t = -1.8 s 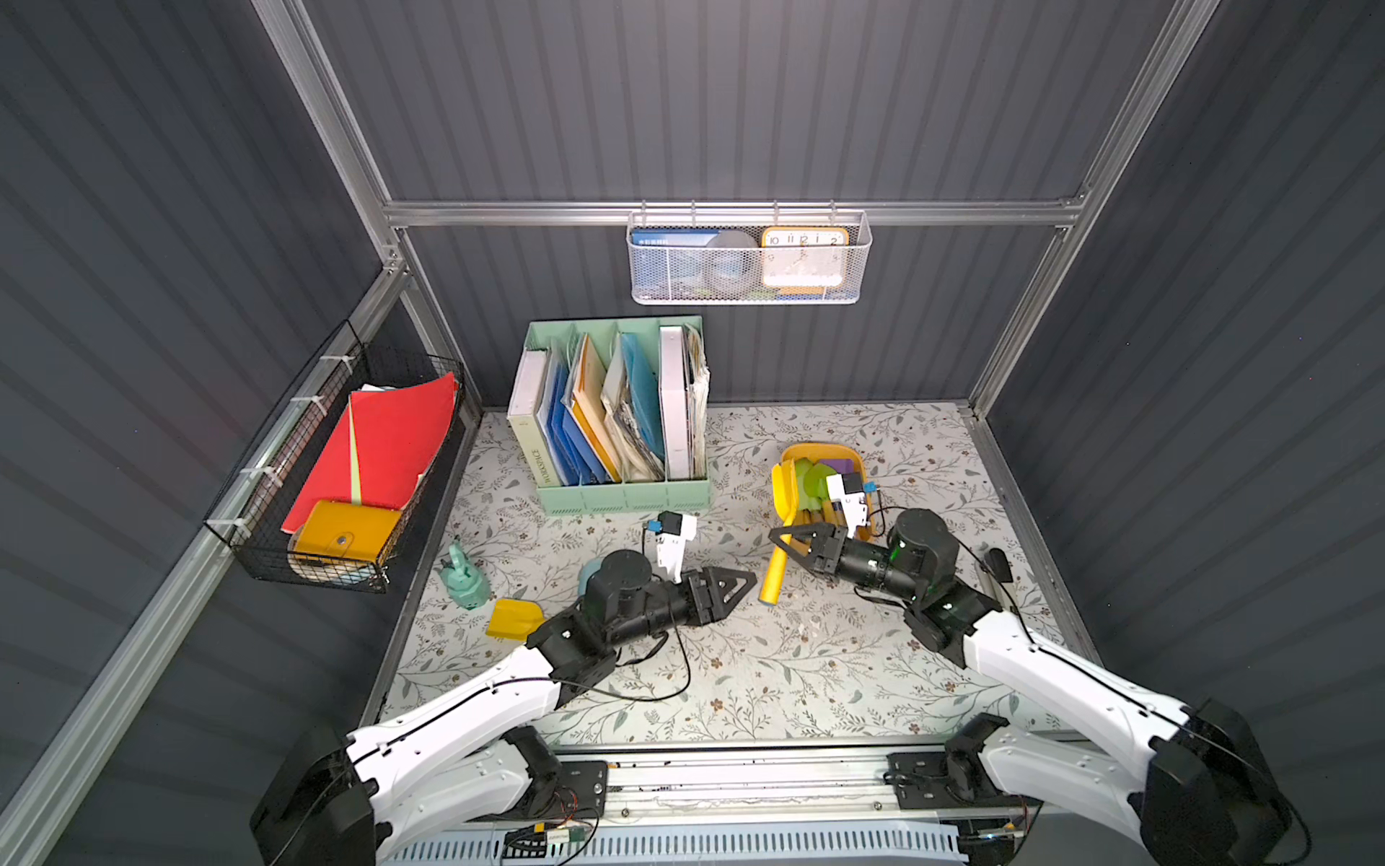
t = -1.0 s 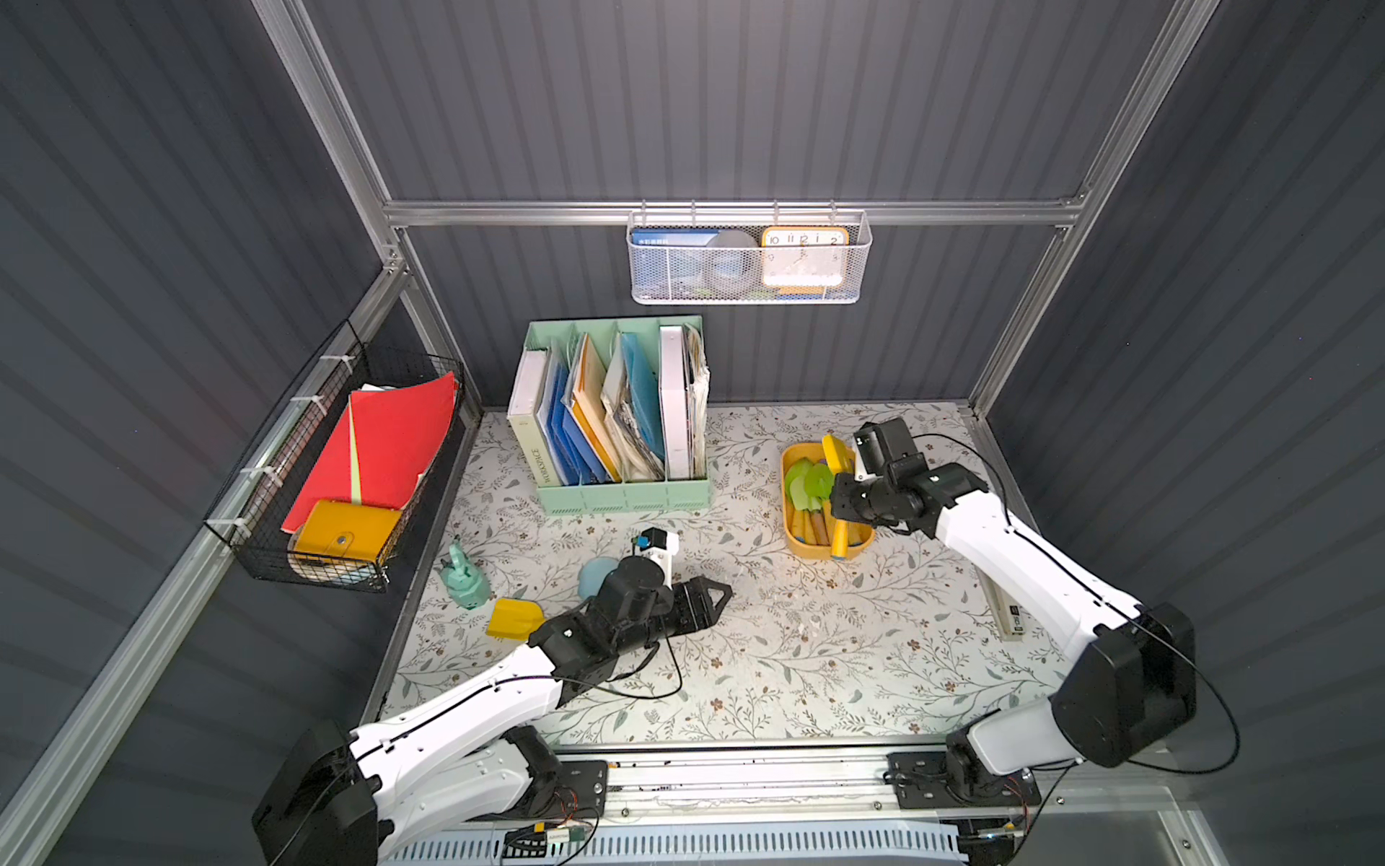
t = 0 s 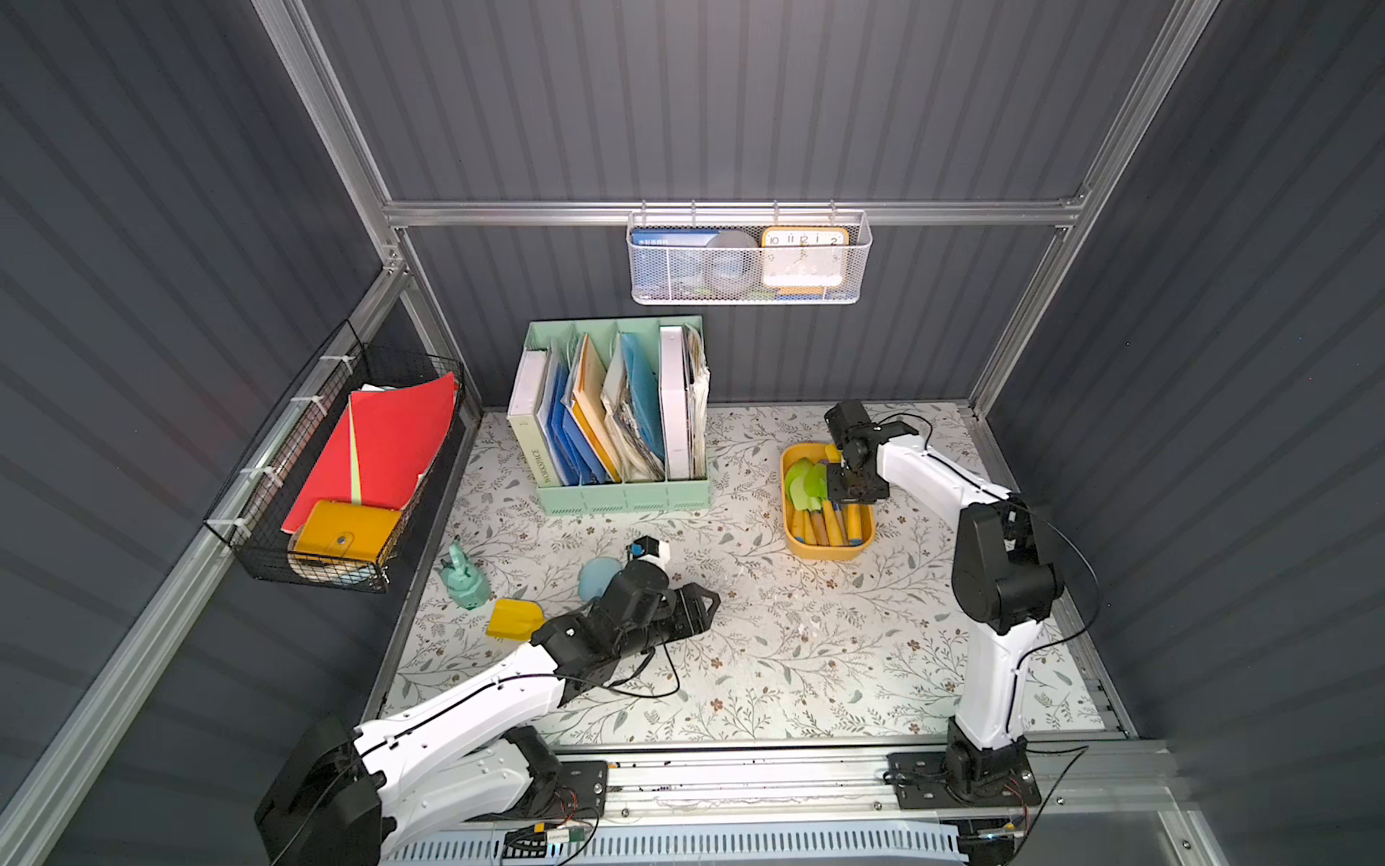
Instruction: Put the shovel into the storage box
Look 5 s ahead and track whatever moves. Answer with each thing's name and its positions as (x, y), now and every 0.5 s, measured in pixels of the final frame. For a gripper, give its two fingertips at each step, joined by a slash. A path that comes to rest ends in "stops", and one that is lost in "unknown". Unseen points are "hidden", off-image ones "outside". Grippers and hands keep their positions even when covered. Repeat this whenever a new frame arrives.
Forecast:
yellow shovel with blue tip: (532, 619) (532, 619) (532, 619) (532, 619) (532, 619) hidden (532, 619) (532, 619) (538, 619) (541, 612) (574, 578)
robot's left gripper: (689, 606)/(717, 598) (690, 607)/(717, 599) (676, 607)/(705, 597) (642, 613)/(671, 596) (613, 607)/(645, 582) (572, 617)/(607, 582) (549, 638)/(575, 599) (554, 647)/(575, 611) (559, 640)/(571, 619) (562, 625)/(569, 614) (587, 602)/(595, 592)
robot's right gripper: (847, 495)/(856, 495) (841, 501)/(859, 501) (840, 491)/(860, 491) (828, 501)/(849, 502) (795, 534)/(820, 535) (758, 565)/(784, 565) (753, 574)/(777, 574) stops

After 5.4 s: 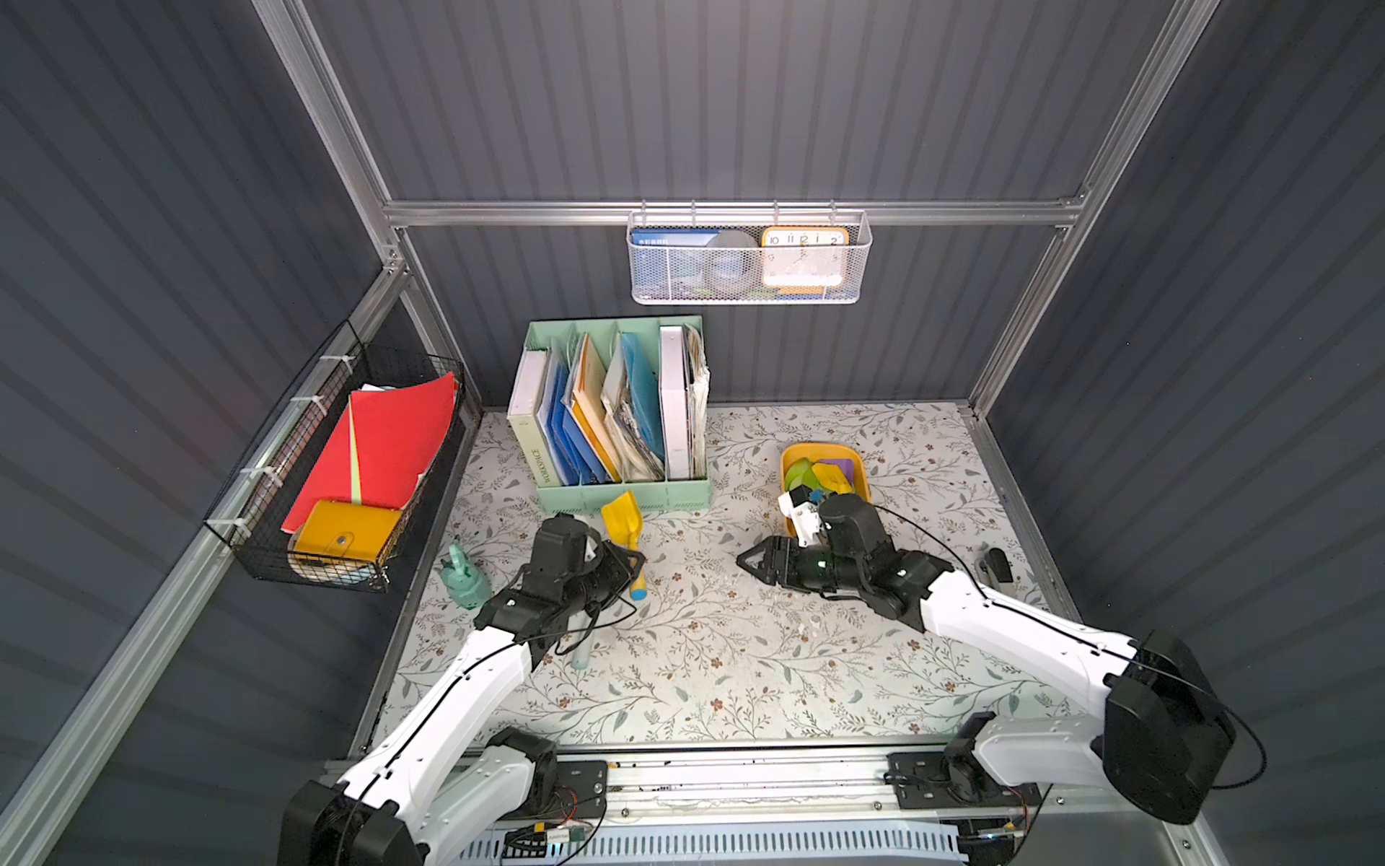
yellow shovel with blue tip: (628, 537) (667, 515) (705, 494) (725, 498) (760, 499) (808, 490) (821, 478) (816, 484) (810, 492) stops
robot's left gripper: (632, 567)/(640, 559) (673, 535)/(677, 530) (707, 530)/(710, 527) (728, 535)/(730, 533) (726, 546)/(733, 541) (708, 567)/(725, 555) (680, 581)/(703, 565) (674, 589)/(697, 572) stops
robot's right gripper: (740, 561)/(759, 564) (725, 535)/(736, 540) (718, 518)/(719, 522) (720, 513)/(718, 515) (744, 506)/(745, 507) (805, 489)/(812, 492) (820, 489)/(829, 491) (806, 486)/(815, 487) (803, 499)/(813, 499) stops

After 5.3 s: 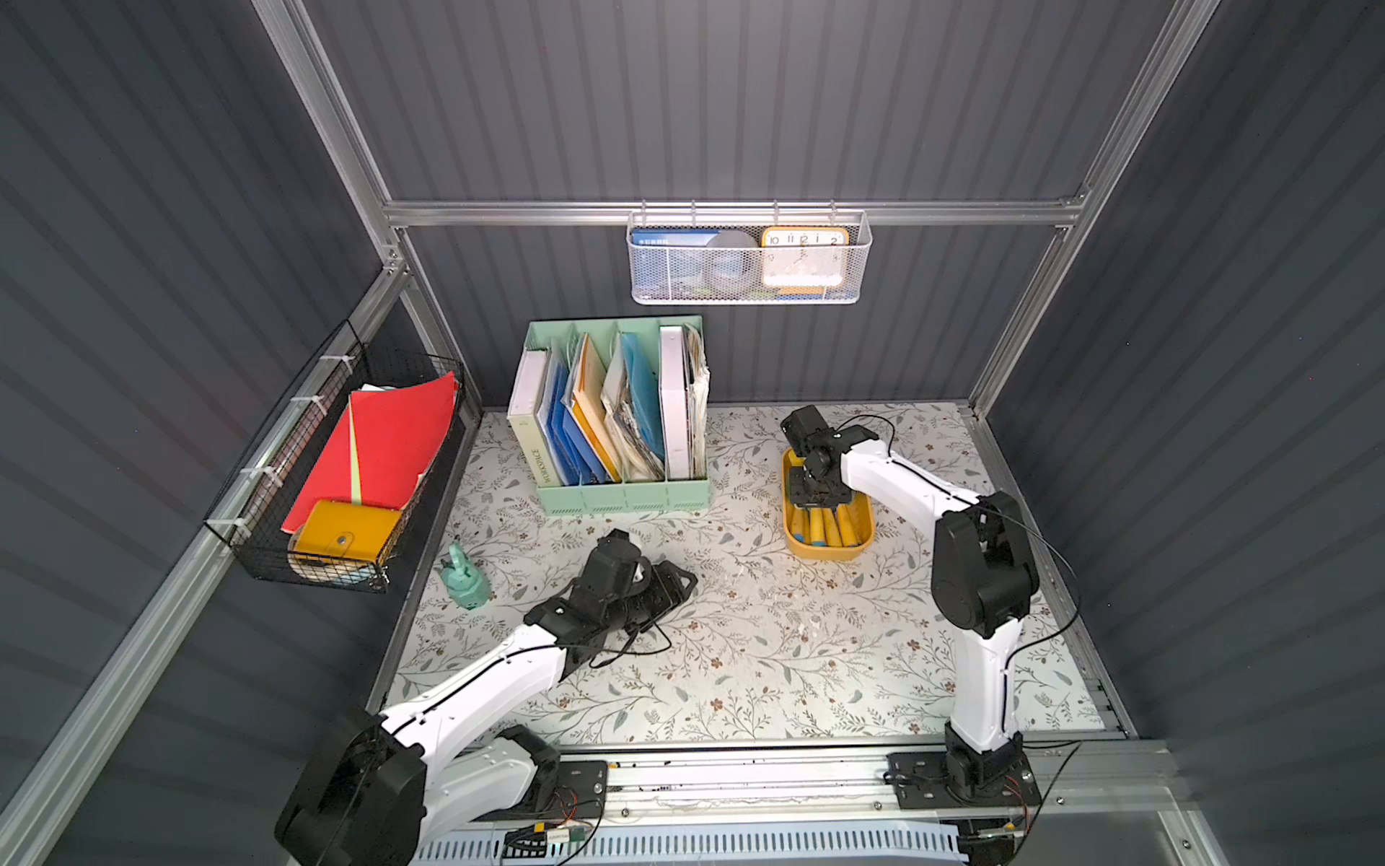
light blue shovel: hidden hidden hidden hidden hidden hidden hidden hidden (665, 528) (709, 511) (742, 508)
robot's left gripper: (671, 597)/(694, 579) (670, 601)/(693, 583) (646, 604)/(674, 582) (593, 622)/(628, 599) (566, 637)/(601, 616) (574, 656)/(598, 642) (592, 652)/(604, 645) (629, 620)/(640, 614) (678, 573)/(687, 567) (717, 562)/(724, 559) (747, 560)/(753, 558)
robot's right gripper: (810, 498)/(818, 498) (799, 503)/(815, 502) (800, 506)/(818, 506) (805, 521)/(828, 522) (807, 564)/(830, 565) (798, 567)/(821, 569) (794, 566)/(816, 569) (786, 564)/(808, 569) (757, 554)/(775, 562) (744, 533)/(752, 540) (739, 526)/(742, 530)

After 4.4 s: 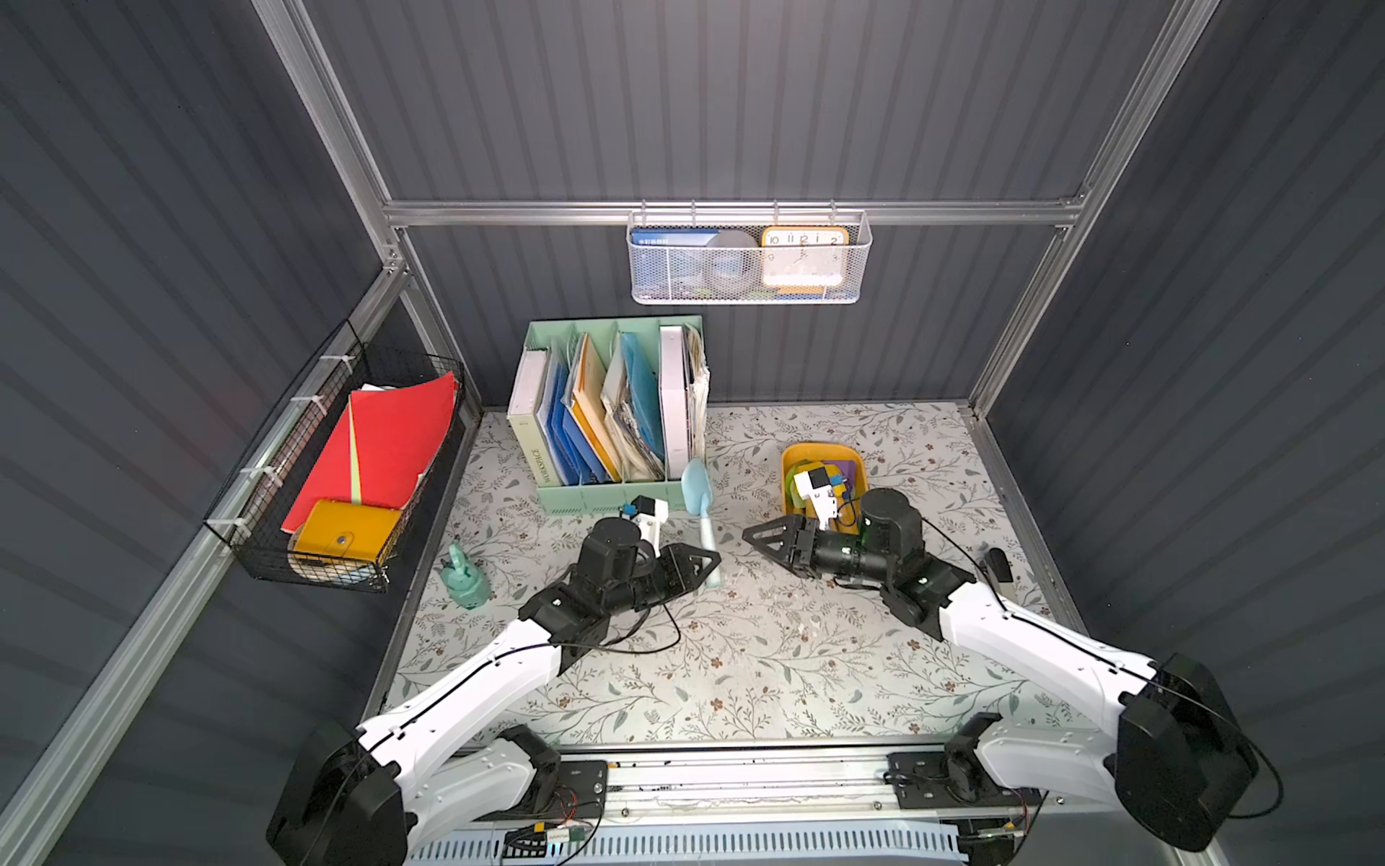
light blue shovel: (701, 511) (740, 509) (757, 504) (801, 492) (837, 479) (832, 484) (831, 492) stops
robot's left gripper: (708, 562)/(716, 559) (742, 561)/(748, 559) (751, 560)/(756, 559) (724, 575)/(743, 569) (704, 585)/(726, 577) (697, 587)/(720, 579) (696, 589)/(718, 581) (684, 594)/(710, 584) (636, 586)/(686, 565) (565, 557)/(621, 543) (495, 557)/(547, 537)
robot's right gripper: (745, 536)/(756, 543) (739, 527)/(743, 532) (743, 527)/(744, 529) (793, 496)/(799, 499) (832, 495)/(843, 496) (828, 500)/(838, 500) (826, 507)/(839, 507) (826, 496)/(847, 496) (824, 496)/(875, 502) (864, 513)/(920, 520) (904, 540)/(962, 549)

